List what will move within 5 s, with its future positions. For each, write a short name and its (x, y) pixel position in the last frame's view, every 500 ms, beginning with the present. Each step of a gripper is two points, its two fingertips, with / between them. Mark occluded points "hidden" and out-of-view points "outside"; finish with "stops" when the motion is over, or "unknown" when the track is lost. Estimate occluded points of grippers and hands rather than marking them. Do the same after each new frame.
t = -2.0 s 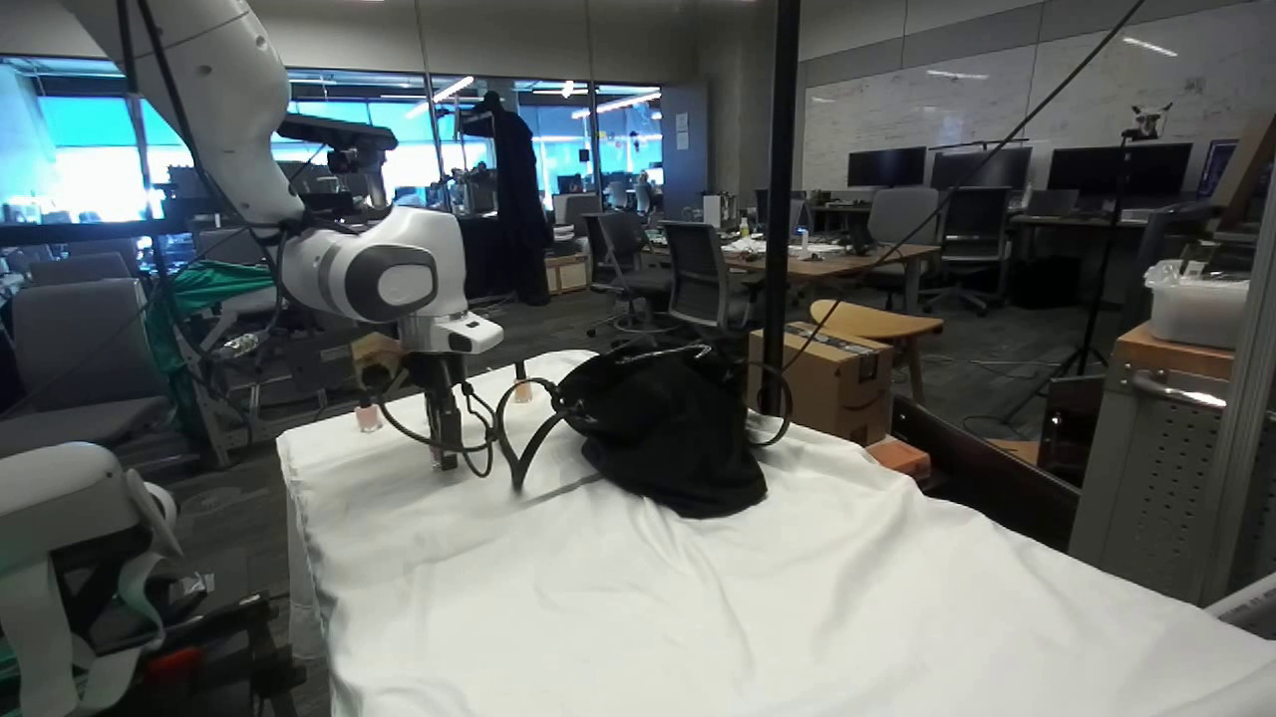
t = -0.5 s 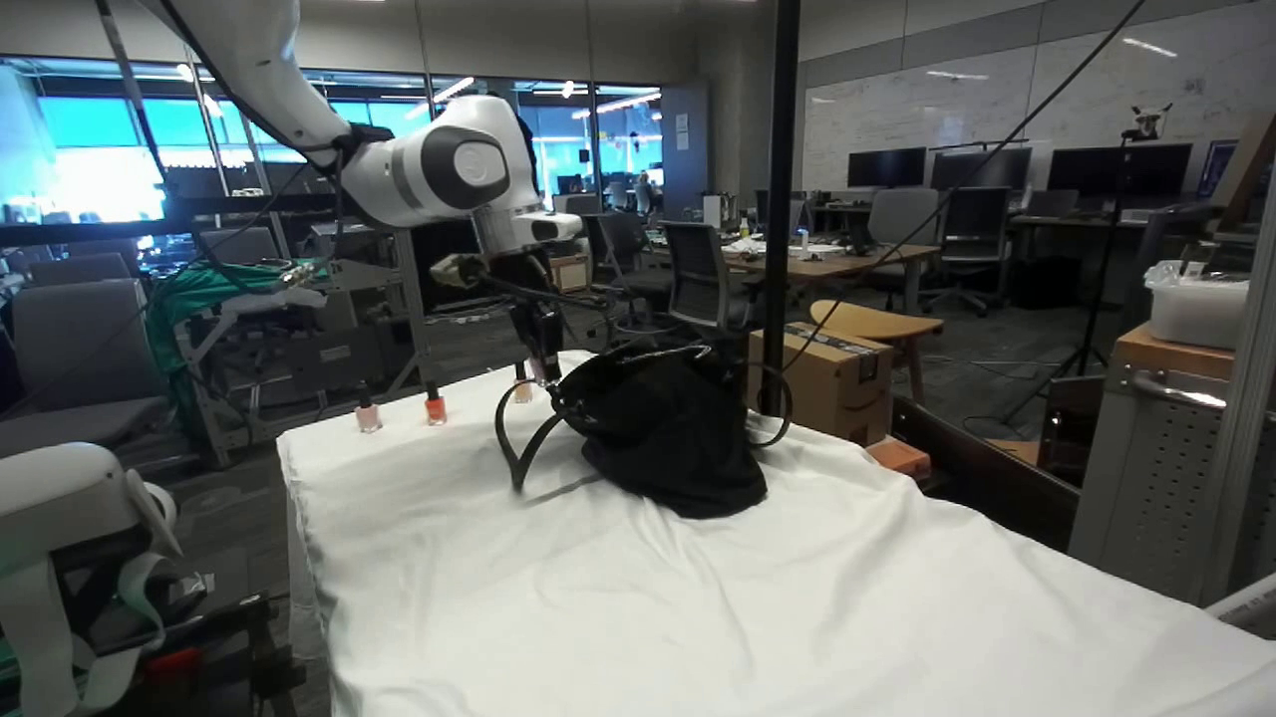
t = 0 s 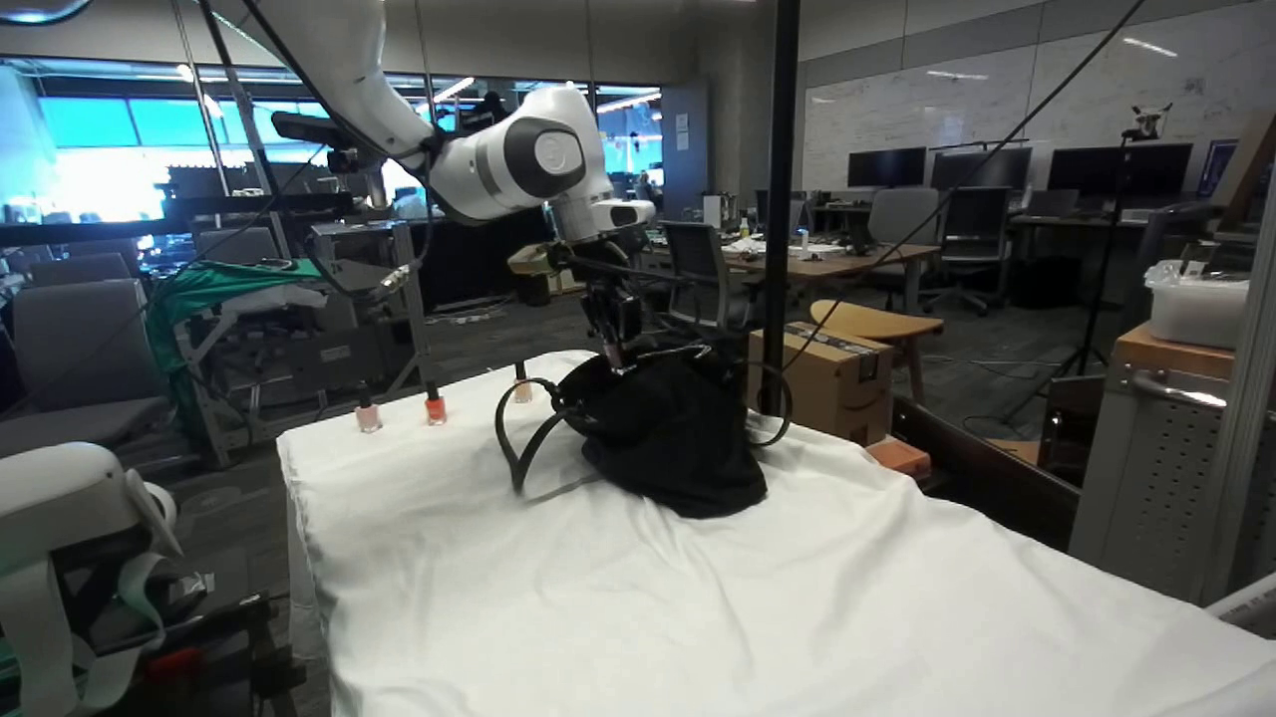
gripper: (633, 364)/(620, 361) (669, 372)/(644, 367) (664, 366)/(633, 360) (609, 363)/(579, 359) (519, 354)/(490, 351) (462, 363)/(437, 358) (446, 382)/(431, 369) (446, 400)/(437, 383) (448, 419)/(441, 401) stops

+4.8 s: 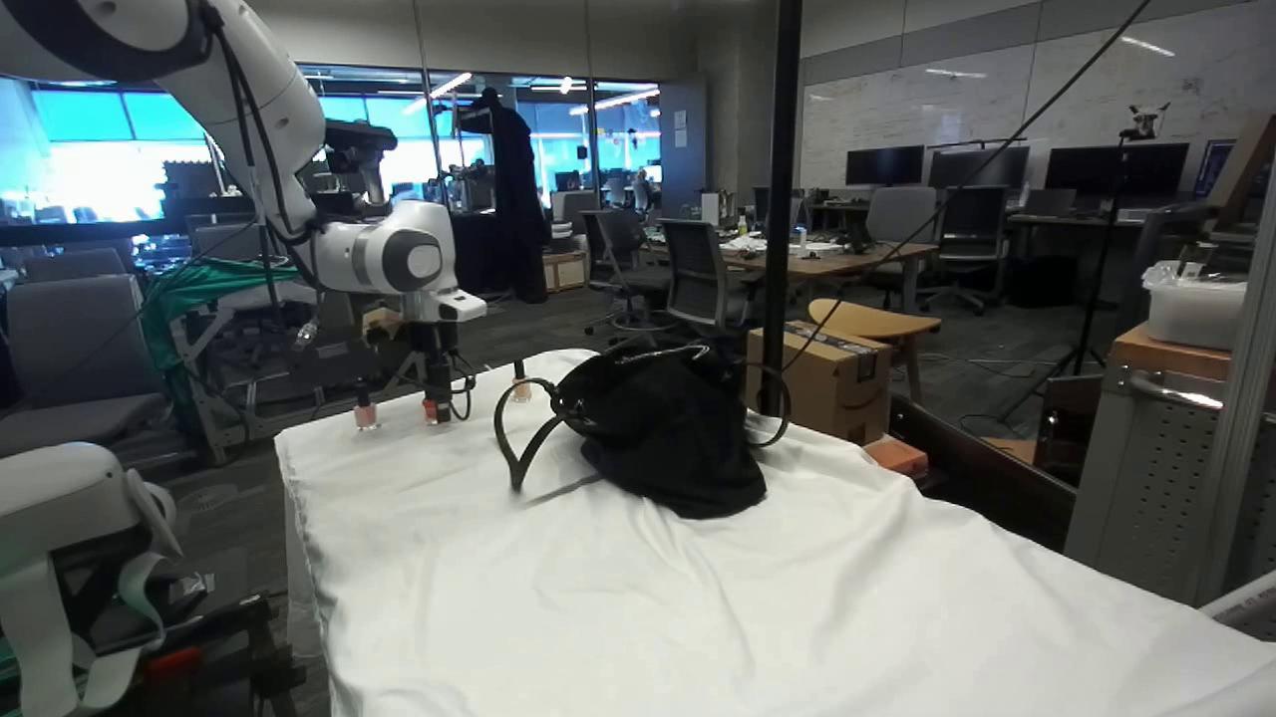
orange nail polish bottle: (435, 406) (435, 406) (433, 406) (431, 406) (431, 406) (434, 406) (440, 406) (465, 390) (519, 355) (577, 344) hidden
gripper: (445, 419)/(439, 400) (442, 415)/(435, 397) (434, 414)/(427, 396) (432, 419)/(425, 401) (432, 419)/(425, 401) (436, 420)/(432, 409) (443, 421)/(440, 413) (466, 406)/(463, 398) (521, 369)/(517, 361) (583, 354)/(577, 347) (628, 359)/(620, 353)

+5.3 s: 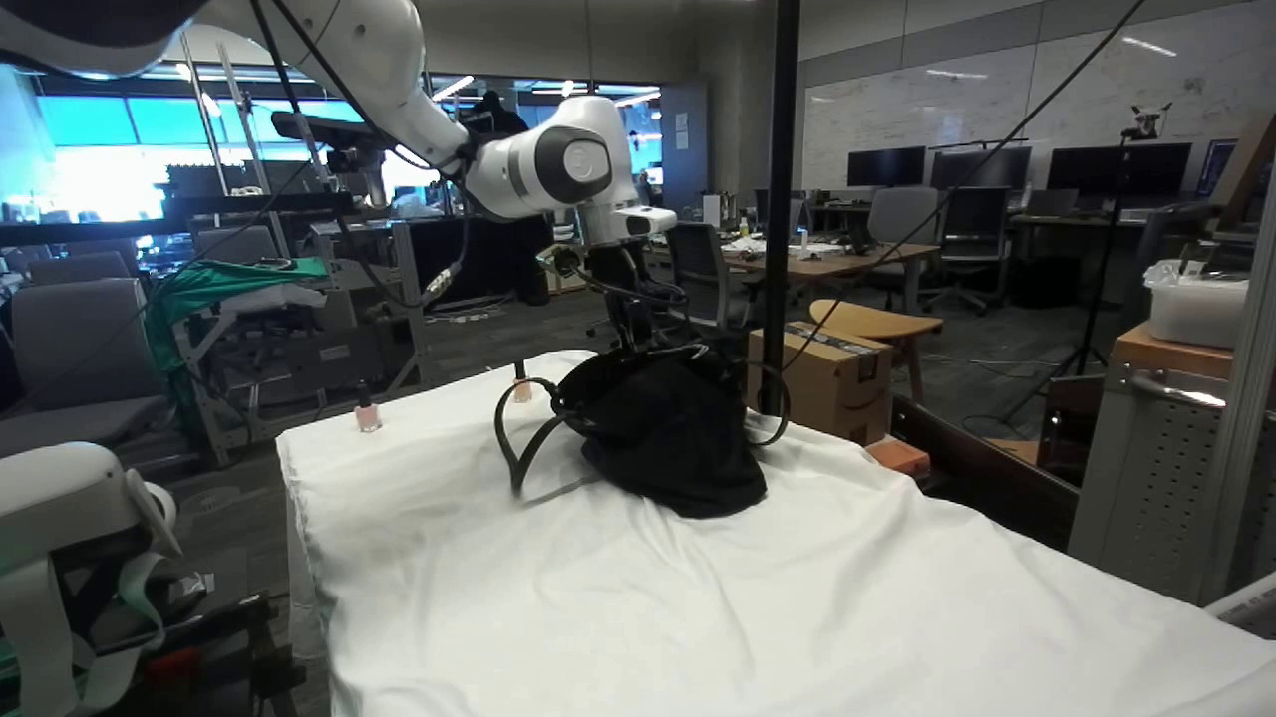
gripper: (644, 366)/(632, 357) (649, 362)/(629, 350) (599, 348)/(572, 338) (501, 357)/(472, 347) (416, 396)/(382, 387) (387, 412)/(345, 403) (380, 415)/(335, 406) stops

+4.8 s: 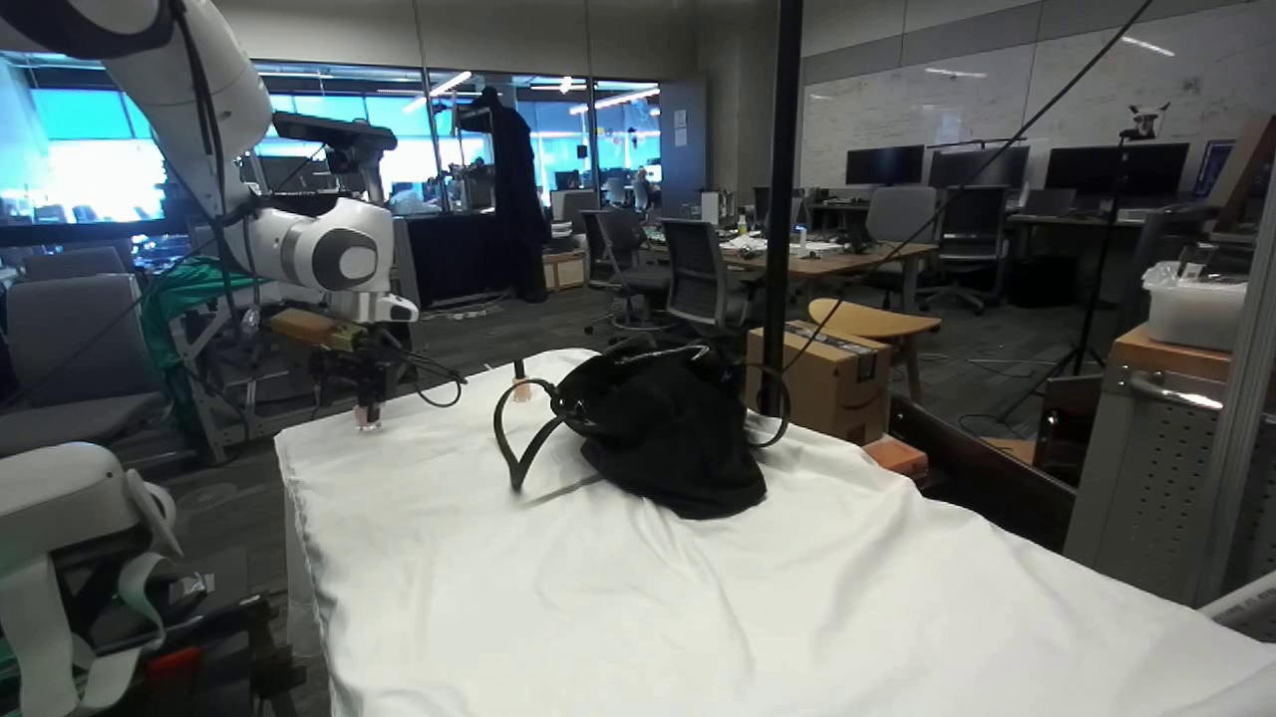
pink nail polish bottle: (367, 412) (361, 412) (356, 411) (360, 410) (371, 412) (390, 415) (433, 408) (496, 384) (552, 354) (596, 341) (630, 349)
gripper: (373, 418)/(329, 405) (372, 417)/(328, 405) (363, 416)/(319, 407) (378, 415)/(344, 411) (393, 421)/(376, 420) (405, 426)/(388, 424) (453, 422)/(436, 421) (520, 399)/(502, 398) (574, 364)/(556, 363) (623, 343)/(604, 343) (658, 363)/(639, 362)

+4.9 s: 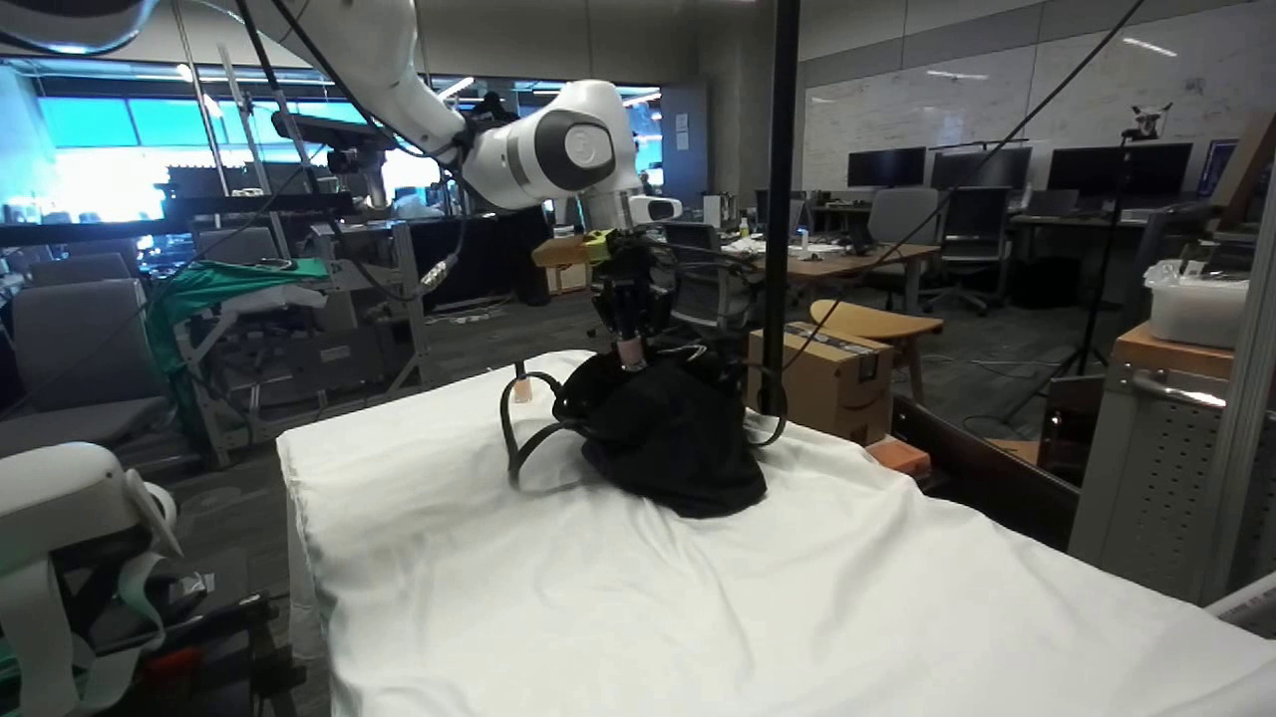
gripper: (655, 360)/(636, 359) (681, 369)/(654, 367) (685, 364)/(642, 360) (628, 357)/(587, 355) (543, 347)/(505, 345) (500, 350)/(461, 349) (495, 366)/(454, 363) (498, 372)/(456, 366) (514, 375)/(471, 368) (525, 379)/(480, 372) (530, 384)/(484, 378)

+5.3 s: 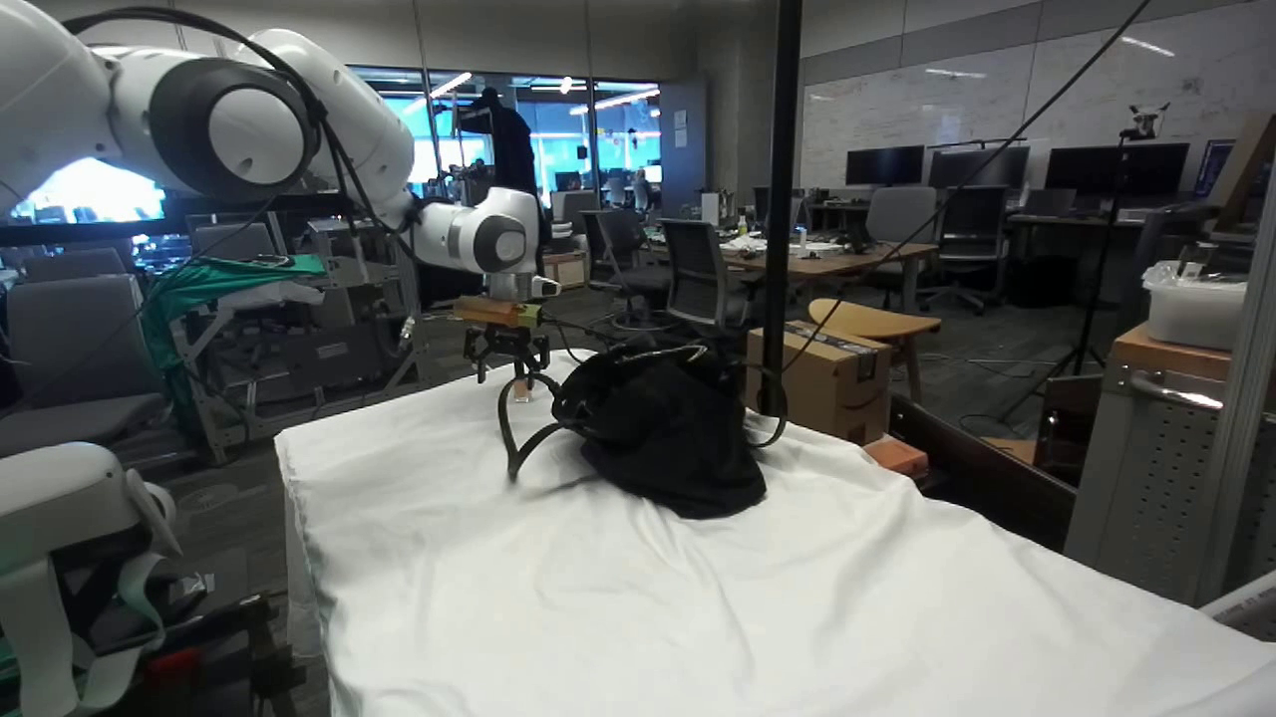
beige nail polish bottle: (522, 384) (519, 384) (515, 384) (522, 379) (534, 371) (564, 342) (592, 336) (620, 346) hidden hidden hidden
gripper: (531, 387)/(485, 382) (530, 389)/(489, 386) (526, 393)/(503, 393) (528, 393)/(508, 393) (547, 381)/(528, 381) (579, 355)/(560, 355) (609, 349)/(589, 349) (637, 360)/(617, 359) (672, 374)/(652, 372) (690, 381)/(659, 376) (689, 376)/(650, 368)

